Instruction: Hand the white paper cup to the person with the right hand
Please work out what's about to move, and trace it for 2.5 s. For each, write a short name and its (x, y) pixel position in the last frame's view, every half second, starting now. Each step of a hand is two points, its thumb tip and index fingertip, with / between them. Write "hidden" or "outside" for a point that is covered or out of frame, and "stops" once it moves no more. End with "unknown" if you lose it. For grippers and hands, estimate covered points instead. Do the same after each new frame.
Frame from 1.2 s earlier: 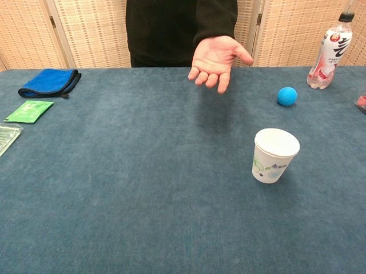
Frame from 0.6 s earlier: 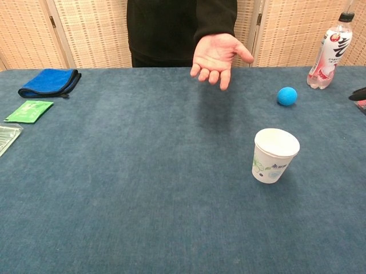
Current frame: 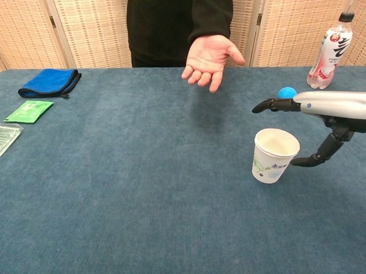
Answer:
white paper cup: (274, 155) (274, 151) (265, 115) (224, 39) (205, 39) (207, 43)
hand (human) on the left: (243, 63)/(212, 91) (243, 64)/(212, 92) (244, 66)/(214, 95) (242, 68)/(215, 95) (227, 67)/(210, 84) (226, 61)/(206, 72)
right hand (black and silver robot): (291, 163)/(253, 111) (272, 158)/(241, 119) (259, 113)/(237, 95) (215, 34)/(200, 15) (194, 35)/(188, 14) (248, 39)/(242, 6)

